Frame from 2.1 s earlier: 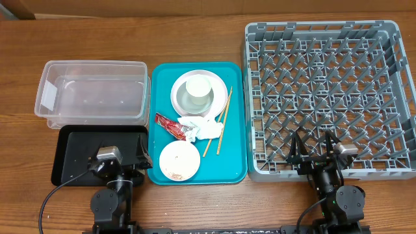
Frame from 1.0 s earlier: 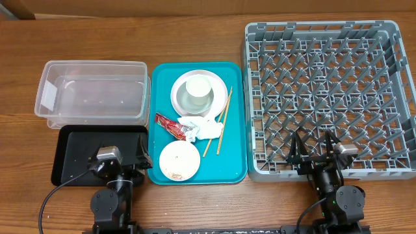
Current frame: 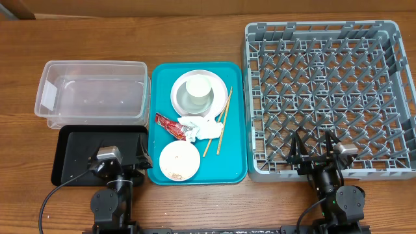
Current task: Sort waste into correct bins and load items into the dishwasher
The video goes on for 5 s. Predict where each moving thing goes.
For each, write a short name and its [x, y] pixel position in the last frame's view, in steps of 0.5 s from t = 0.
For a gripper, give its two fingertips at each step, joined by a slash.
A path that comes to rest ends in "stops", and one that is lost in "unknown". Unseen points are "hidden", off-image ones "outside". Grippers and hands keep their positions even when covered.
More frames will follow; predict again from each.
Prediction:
crumpled white napkin: [201, 129] [201, 129] [201, 129] [201, 129] [201, 129] [201, 129] [201, 129] [201, 129] [201, 129] [204, 131] [180, 109]
robot's left gripper: [105, 141]/[139, 135] [103, 141]/[137, 135] [90, 131]/[127, 127] [84, 120]/[126, 121] [121, 36]/[156, 40] [162, 73]/[176, 66] [193, 123]/[217, 126] [188, 117]/[210, 121] [189, 128]/[205, 131] [198, 137]/[198, 137] [202, 110]/[202, 110]

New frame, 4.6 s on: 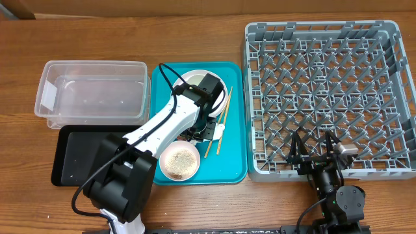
crumpled white napkin: [205, 132] [174, 103] [141, 96] [106, 114] [103, 112] [100, 109] stops
robot's left gripper: [198, 137]/[198, 137] [196, 100]/[196, 100] [112, 102]/[112, 102] [96, 123]/[108, 117] [93, 106]/[107, 98] [130, 91]/[138, 86] [170, 97]/[173, 96] [168, 125]/[182, 118] [170, 134]/[180, 128] [171, 139]/[179, 133] [173, 134]/[173, 134]

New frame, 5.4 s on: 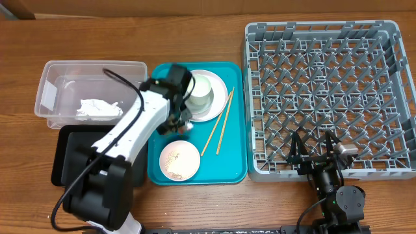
red wrapper: [176, 122] [157, 91] [122, 92] [120, 96] stops
robot's left gripper: [173, 125]/[174, 125] [145, 91]/[145, 91] [110, 95]/[110, 95] [108, 101]/[114, 94] [152, 95]/[152, 95] [195, 122]/[205, 121] [205, 149]/[212, 149] [201, 157]/[208, 158] [198, 159]/[207, 160] [199, 161]/[205, 161] [202, 161]/[202, 161]

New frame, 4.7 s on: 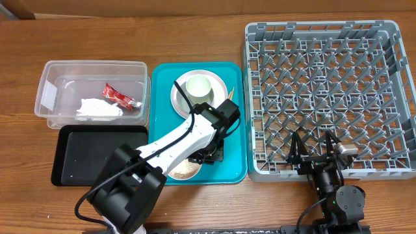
small pink bowl: [182, 160] [181, 159] [177, 137] [153, 130] [131, 129] [114, 130] [106, 134] [98, 133] [90, 132] [86, 131] [85, 128]
leftover rice: [183, 163] [182, 162] [178, 141] [154, 133] [132, 132] [114, 133] [105, 140] [101, 149] [96, 158] stops
robot's left gripper: [201, 161]/[203, 161] [200, 161]/[200, 161] [196, 137]/[196, 137] [173, 126]/[173, 126] [147, 117]/[147, 117] [127, 114]/[127, 114] [112, 123]/[112, 123] [102, 127]/[102, 127] [86, 129]/[86, 129] [82, 128]/[82, 128] [80, 126]/[80, 126]

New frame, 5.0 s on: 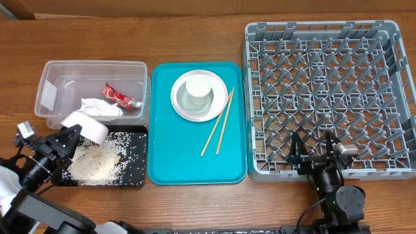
small pink bowl: [85, 128] [86, 126] [91, 130] [124, 113] [174, 121] [170, 130] [166, 140] [165, 140] [167, 140] stops
robot's left gripper: [80, 126]/[80, 126] [80, 124]/[80, 124] [85, 127]/[85, 127] [123, 103]/[123, 103] [188, 115]/[188, 115] [189, 125]/[189, 125] [184, 137]/[185, 137] [181, 137]/[183, 137] [181, 138]/[183, 138] [176, 97]/[189, 95] [97, 75]/[127, 53]
robot's right gripper: [295, 133]/[326, 131] [295, 133]/[326, 131] [295, 133]/[326, 131] [295, 133]/[326, 131] [298, 132]/[329, 131] [306, 127]/[338, 129] [313, 86]/[350, 93] [261, 82]/[287, 85] [253, 88]/[262, 91] [224, 100]/[240, 99] [214, 96]/[231, 92]

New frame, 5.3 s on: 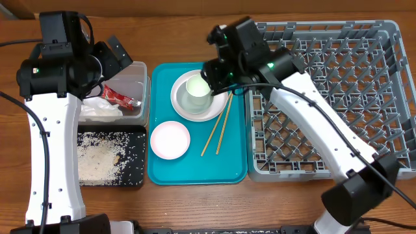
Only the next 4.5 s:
white cup: [198, 89] [198, 89] hidden hidden hidden hidden hidden [251, 26] [255, 29] [258, 32]
robot's right gripper: [202, 75]/[215, 70] [178, 81]/[187, 76] [181, 88]/[188, 83] [187, 93]/[193, 89] [189, 95]/[194, 92] [192, 93]/[192, 93] [197, 72]/[197, 72] [274, 9]/[274, 9] [269, 24]/[269, 24] [263, 33]/[263, 33]

